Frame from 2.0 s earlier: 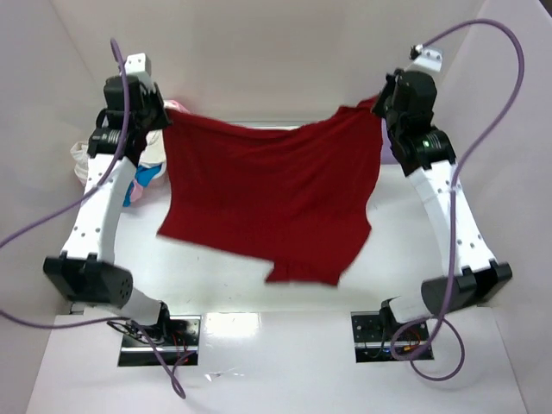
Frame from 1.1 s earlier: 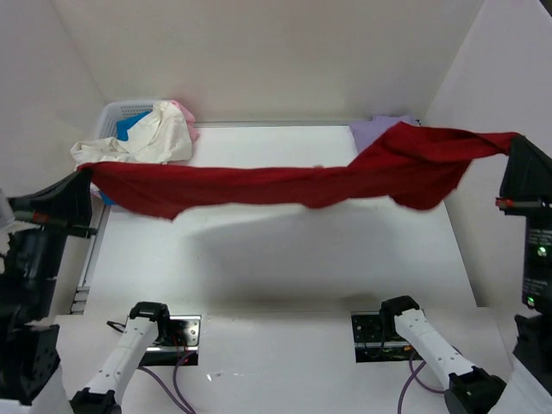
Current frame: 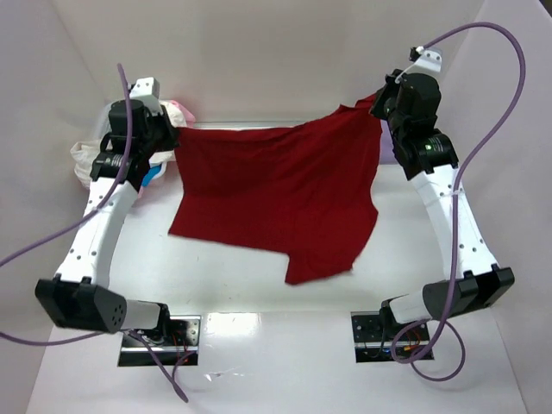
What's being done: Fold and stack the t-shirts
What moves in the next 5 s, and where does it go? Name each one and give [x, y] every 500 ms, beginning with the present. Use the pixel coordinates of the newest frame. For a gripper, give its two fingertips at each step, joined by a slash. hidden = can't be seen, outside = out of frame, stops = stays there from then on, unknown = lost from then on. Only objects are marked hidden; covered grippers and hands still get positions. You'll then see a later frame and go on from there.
red t-shirt: [280, 187] [297, 220] [313, 254] [290, 242] [276, 204] [276, 209] [275, 207] [274, 203] [273, 199] [271, 195] [268, 192]
robot's left gripper: [177, 129]/[177, 129] [151, 120]/[151, 120] [80, 184]/[80, 184] [114, 169]/[114, 169] [149, 155]/[149, 155] [162, 144]/[162, 144] [181, 147]/[181, 147] [194, 129]/[194, 129] [192, 117]/[192, 117] [189, 118]/[189, 118] [184, 126]/[184, 126]
robot's right gripper: [379, 91]/[379, 91] [424, 81]/[424, 81] outside [464, 107]/[464, 107] [403, 107]/[403, 107] [389, 97]/[389, 97] [368, 113]/[368, 113] [357, 118]/[357, 118] [352, 105]/[352, 105] [340, 90]/[340, 90] [341, 91]/[341, 91]

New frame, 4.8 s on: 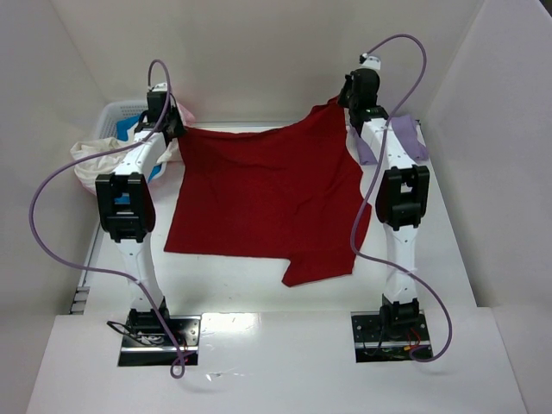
red t-shirt: [270, 193] [266, 191] [266, 198] [266, 205] [267, 208] [267, 211] stops
robot's left gripper: [178, 129]/[178, 129] [173, 123]/[173, 123] [182, 131]/[182, 131] [182, 146]/[182, 146] [181, 154]/[181, 154] [177, 163]/[177, 163] [178, 175]/[178, 175] [176, 184]/[176, 184] [173, 184]/[173, 184] [172, 184]/[179, 182] [190, 155]/[206, 153]
robot's right gripper: [344, 93]/[344, 93] [345, 95]/[345, 95] [340, 126]/[340, 126] [332, 161]/[332, 161] [341, 171]/[341, 171] [344, 194]/[344, 194] [345, 201]/[345, 201] [350, 205]/[350, 205] [366, 194]/[366, 194] [358, 196]/[368, 203] [345, 178]/[358, 185]

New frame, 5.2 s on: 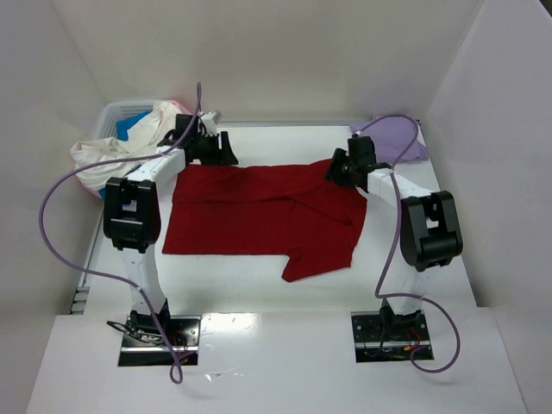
red t-shirt: [268, 214] [268, 214] [268, 214] [268, 214] [268, 214] [268, 214] [279, 211] [285, 209] [284, 209] [282, 209] [278, 209]
robot's left gripper: [224, 163]/[238, 162] [228, 168]/[241, 168] [227, 175]/[241, 174] [227, 176]/[241, 175] [219, 176]/[236, 175] [206, 172]/[221, 171] [203, 178]/[219, 176] [205, 180]/[220, 178] [206, 180]/[219, 179] [197, 185]/[207, 184] [187, 186]/[195, 185]
robot's right gripper: [323, 178]/[336, 183] [315, 183]/[325, 187] [306, 192]/[306, 192] [298, 211]/[303, 213] [303, 194]/[318, 199] [329, 183]/[329, 183] [334, 187]/[334, 187] [349, 184]/[349, 184] [333, 180]/[333, 180] stops

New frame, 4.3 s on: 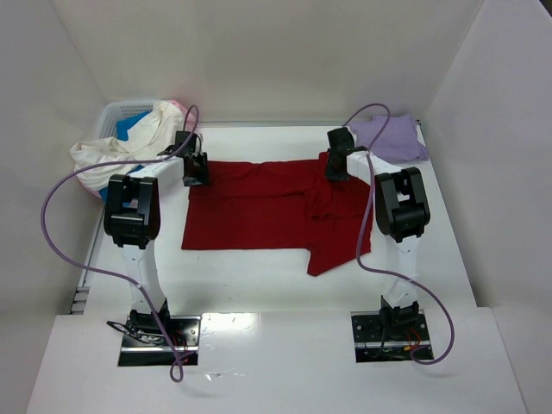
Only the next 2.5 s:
red t-shirt: [284, 209] [280, 209] [276, 209] stops
robot's left gripper: [198, 185]/[208, 184] [190, 186]/[198, 185] [183, 186]/[192, 185] [181, 165]/[207, 162] [180, 197]/[206, 190] [173, 211]/[197, 198]
robot's right gripper: [332, 180]/[332, 180] [332, 180]/[332, 180] [334, 182]/[334, 182] [328, 157]/[351, 164] [342, 198]/[366, 214] [345, 222]/[368, 241]

